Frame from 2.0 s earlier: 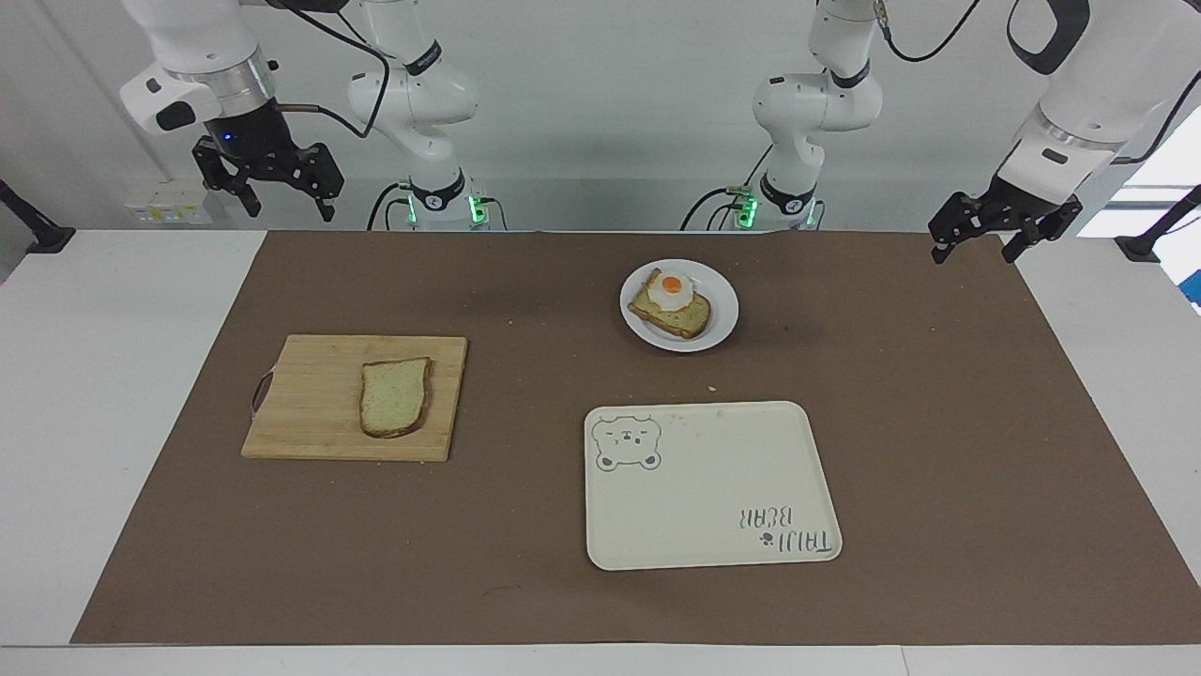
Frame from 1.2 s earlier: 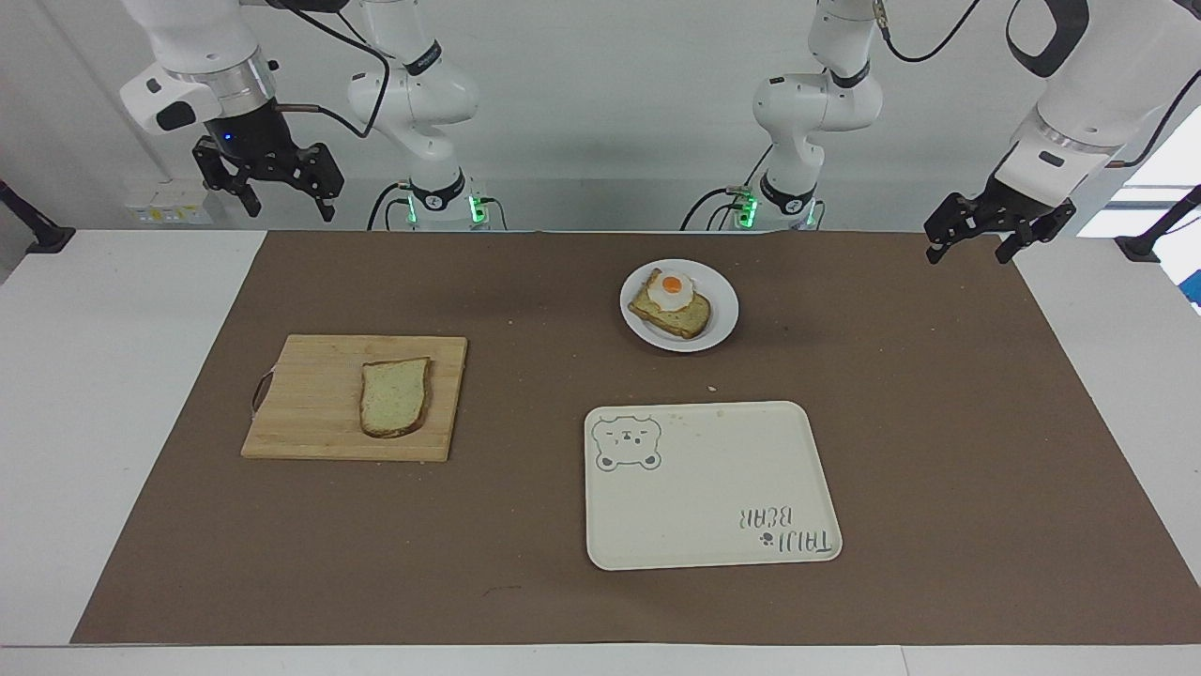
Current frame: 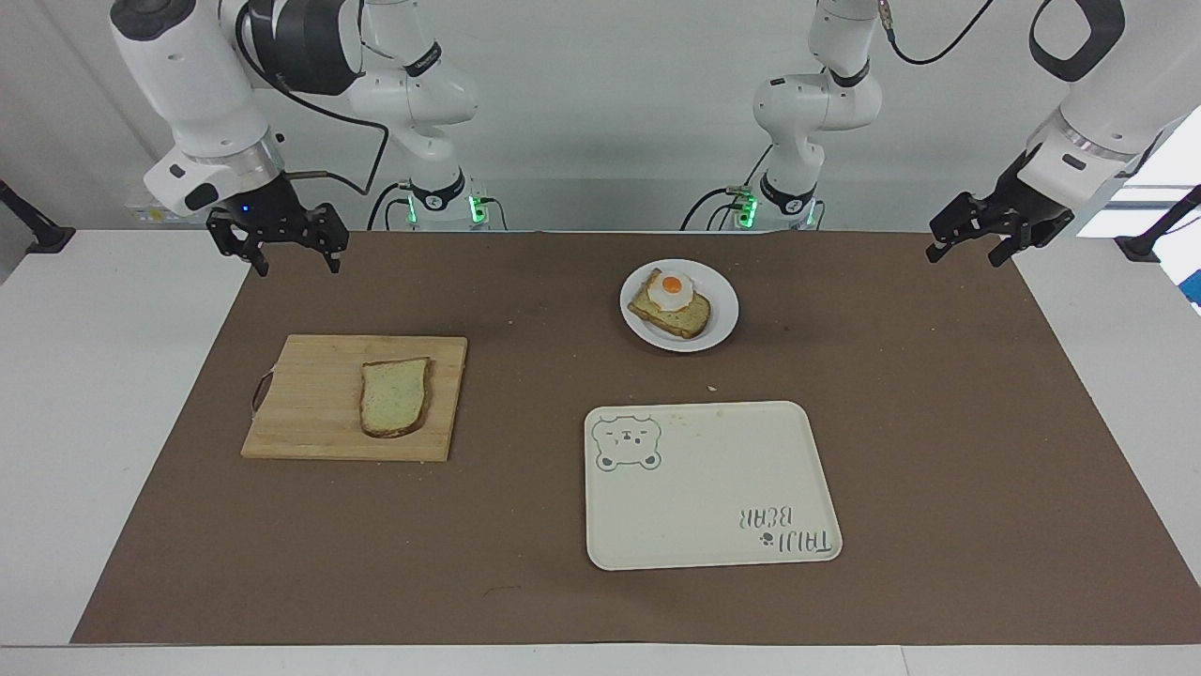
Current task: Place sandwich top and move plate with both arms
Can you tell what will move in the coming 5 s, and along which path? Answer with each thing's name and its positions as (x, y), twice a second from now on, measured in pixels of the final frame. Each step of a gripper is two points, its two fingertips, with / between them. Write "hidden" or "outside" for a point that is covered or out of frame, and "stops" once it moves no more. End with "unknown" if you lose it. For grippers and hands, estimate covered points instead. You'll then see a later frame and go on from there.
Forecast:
plain bread slice: (394, 396) (394, 396) (394, 396) (394, 396) (396, 396) (409, 383) (435, 352) (533, 331) (636, 307) (683, 299) (683, 303)
robot's left gripper: (935, 257)/(993, 260) (933, 256)/(986, 262) (914, 268)/(964, 277) (893, 283)/(938, 293) stops
robot's right gripper: (267, 272)/(333, 269) (293, 349)/(352, 342) (329, 391)/(381, 380) (350, 400)/(393, 389) (365, 398)/(383, 394) (372, 391)/(375, 390) (393, 350)/(396, 349) (502, 328)/(505, 328) (614, 298)/(617, 298) (657, 293)/(660, 292) (656, 299)/(659, 298)

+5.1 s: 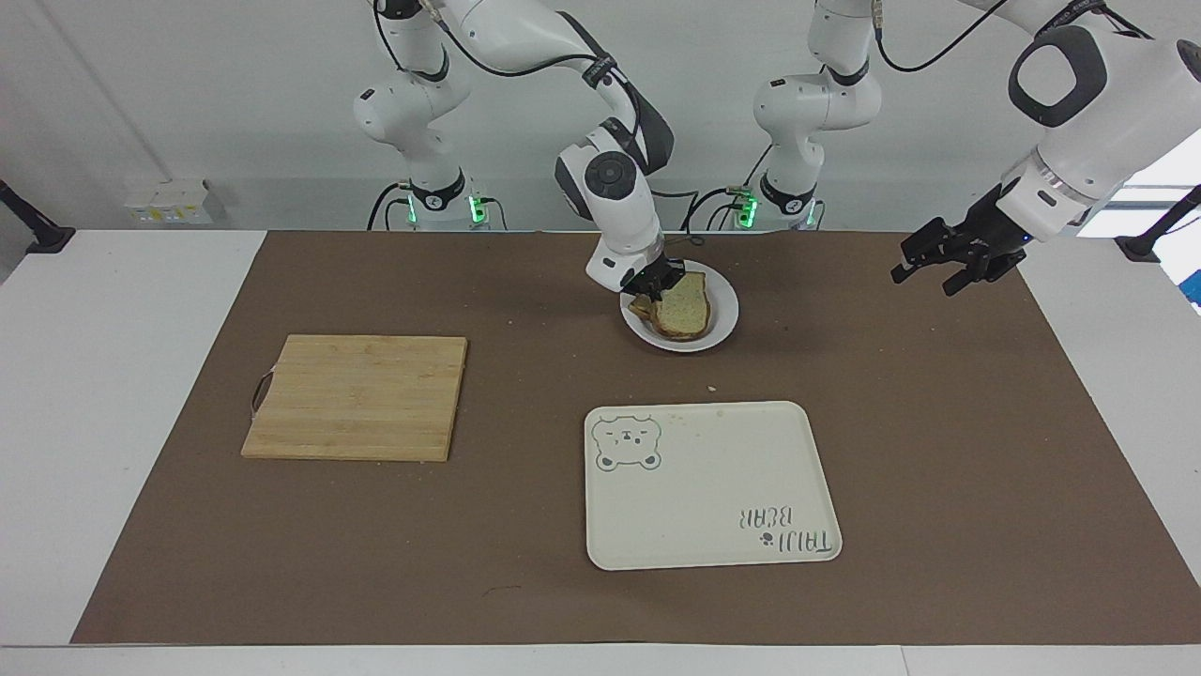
robot's left gripper: (899, 278)/(946, 289) (899, 278)/(946, 289) (899, 278)/(946, 289) (899, 278)/(946, 289) (899, 278)/(946, 289) (899, 278)/(946, 289) (899, 278)/(946, 289) (899, 278)/(946, 289) (899, 278)/(946, 289) (884, 275)/(931, 287) (783, 279)/(825, 291)
robot's right gripper: (654, 300)/(658, 299) (621, 319)/(663, 312) (495, 332)/(552, 331) (371, 290)/(432, 292) (279, 243)/(344, 247) (260, 223)/(326, 227) stops

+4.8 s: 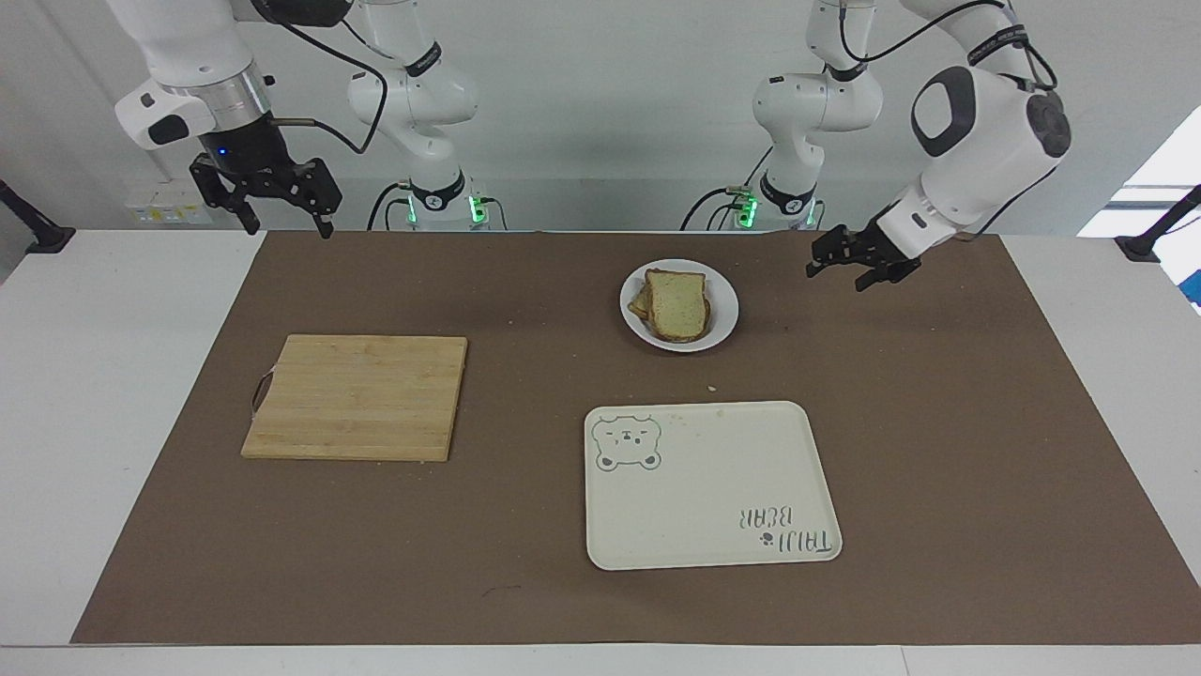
plain bread slice: (676, 304) (676, 304) (676, 304) (682, 314) (699, 348) (713, 401) (707, 454) (701, 482) stops
white round plate: (679, 304) (679, 304) (679, 304) (686, 313) (704, 346) (718, 398) (710, 452) (703, 479) stops
bread slice with fried egg: (670, 304) (670, 304) (670, 304) (676, 313) (694, 346) (707, 397) (697, 449) (690, 476) stops
robot's left gripper: (813, 273)/(858, 286) (742, 295)/(779, 304) (713, 306)/(728, 309) (716, 310)/(720, 312) (746, 335)/(748, 336) (767, 384)/(769, 385) (766, 445)/(768, 446) (766, 467)/(786, 473) (829, 441)/(870, 449) (883, 381)/(939, 381) (916, 293)/(981, 292)

